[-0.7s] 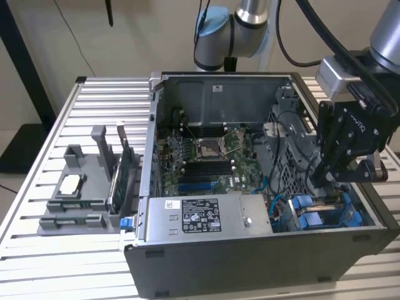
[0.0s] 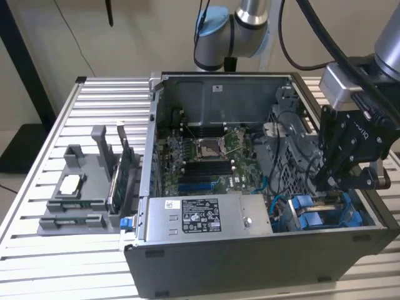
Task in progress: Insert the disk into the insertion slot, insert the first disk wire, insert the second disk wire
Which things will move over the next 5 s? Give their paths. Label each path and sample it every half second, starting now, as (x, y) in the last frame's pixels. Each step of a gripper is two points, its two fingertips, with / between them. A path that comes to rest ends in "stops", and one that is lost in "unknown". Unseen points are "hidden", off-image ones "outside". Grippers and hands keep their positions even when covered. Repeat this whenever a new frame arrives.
black two-finger robot gripper: (316, 186)/(320, 190) (317, 187)/(321, 192) (318, 189)/(322, 193) (319, 191)/(324, 195) (319, 193)/(324, 196) stops

